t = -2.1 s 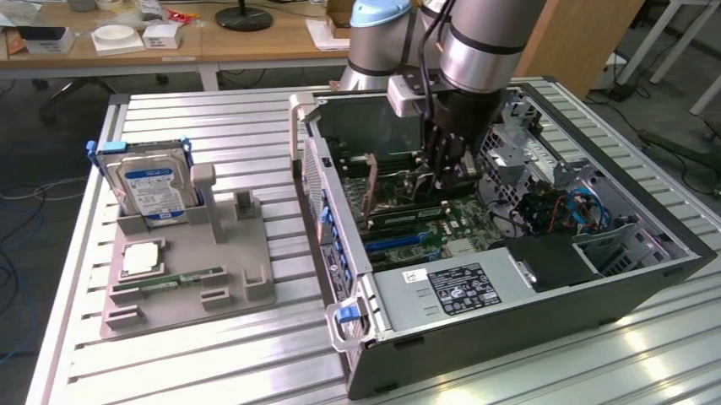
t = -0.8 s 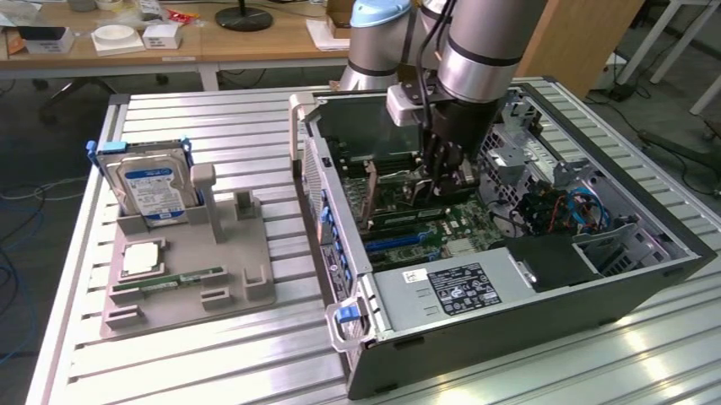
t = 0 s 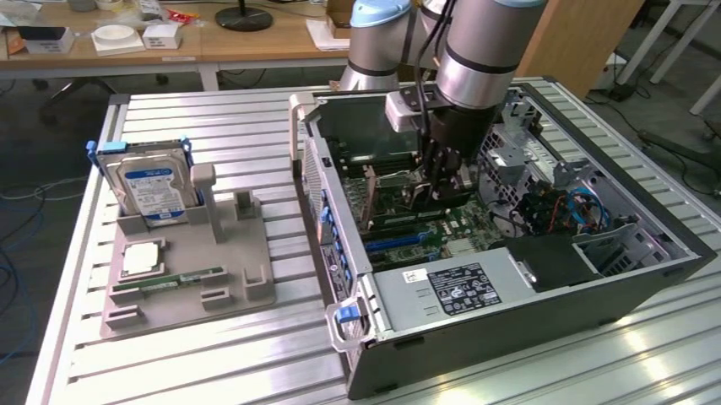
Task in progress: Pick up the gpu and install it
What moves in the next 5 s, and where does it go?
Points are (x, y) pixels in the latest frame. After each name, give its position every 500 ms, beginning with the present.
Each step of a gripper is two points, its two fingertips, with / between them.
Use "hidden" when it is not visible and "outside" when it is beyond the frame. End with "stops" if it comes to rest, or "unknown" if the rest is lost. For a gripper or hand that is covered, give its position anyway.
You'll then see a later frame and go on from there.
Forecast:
graphics card with metal bracket: (419, 198) (418, 199) (417, 201) (416, 202) (413, 203) (411, 205) (409, 207) stops
gripper: (427, 196)/(431, 204) (426, 196)/(430, 205) (424, 197)/(429, 206) (425, 199)/(429, 208) (421, 200)/(425, 209) (421, 202)/(425, 211) (418, 204)/(422, 213) (416, 206)/(420, 215) stops

